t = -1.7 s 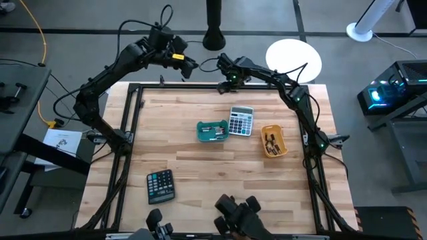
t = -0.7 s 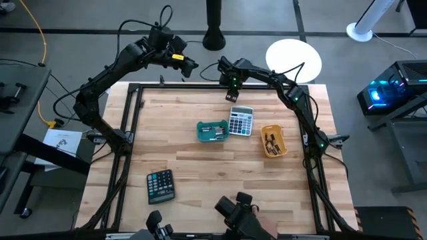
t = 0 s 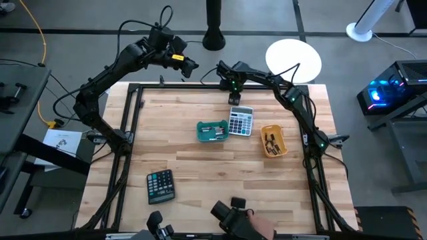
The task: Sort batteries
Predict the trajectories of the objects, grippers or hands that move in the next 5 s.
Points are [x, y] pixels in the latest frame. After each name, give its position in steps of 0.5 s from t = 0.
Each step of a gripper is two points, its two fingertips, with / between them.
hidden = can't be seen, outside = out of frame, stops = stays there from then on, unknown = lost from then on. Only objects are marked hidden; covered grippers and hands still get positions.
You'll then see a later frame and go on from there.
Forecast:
black calculator: [161, 186] [161, 186] [161, 186] [161, 186] [161, 186] [161, 186] [161, 186] [161, 186] [171, 164] [165, 125] [161, 108]
robot's left gripper: [195, 63]/[198, 65] [195, 53]/[199, 57] [204, 73]/[206, 77] [215, 100]/[215, 104] [213, 110]/[214, 114] [167, 164]/[167, 164] [160, 184]/[160, 184] [159, 192]/[159, 192] [170, 171]/[170, 171] [171, 121]/[171, 121] [183, 104]/[183, 104]
robot's right gripper: [234, 101]/[235, 96] [232, 96]/[232, 96] [242, 103]/[242, 103] [271, 138]/[272, 138] [267, 139]/[272, 134] [250, 119]/[253, 113] [246, 123]/[250, 118] [238, 137]/[243, 135] [237, 141]/[241, 138] [237, 141]/[241, 137] [238, 125]/[243, 122]

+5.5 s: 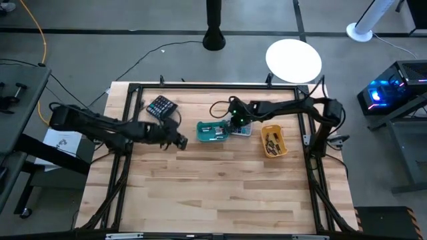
teal basket of batteries: [213, 131] [207, 135] [204, 137] [204, 138] [202, 141] stops
orange basket of batteries: [274, 141] [274, 141] [274, 141] [274, 141] [274, 141] [274, 141] [274, 141] [264, 143] [263, 143] stops
robot's left gripper: [184, 135]/[184, 135] [182, 149]/[182, 149] [176, 118]/[176, 118] [198, 114]/[198, 114] [203, 128]/[203, 128] [198, 121]/[198, 121] [197, 107]/[197, 107] [187, 110]/[187, 110] [173, 117]/[173, 117] [176, 122]/[176, 122] [177, 123]/[177, 123]
robot's right gripper: [232, 122]/[232, 122] [222, 128]/[222, 128] [221, 131]/[221, 131] [221, 149]/[221, 149] [221, 138]/[221, 138] [243, 132]/[243, 132] [284, 138]/[284, 138] [276, 142]/[276, 142] [269, 137]/[269, 137] [267, 122]/[267, 122] [252, 129]/[252, 129]

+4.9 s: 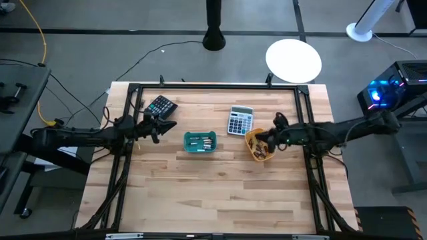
robot's left gripper: [177, 123]/[177, 123] [175, 122]/[175, 122] [170, 126]/[170, 126] [168, 121]/[168, 121] [166, 117]/[166, 117] [166, 119]/[166, 119] stops
robot's right gripper: [256, 136]/[256, 136] [255, 121]/[255, 121] [263, 128]/[263, 128] [274, 127]/[274, 127] [269, 129]/[269, 129] [268, 138]/[268, 138] stops

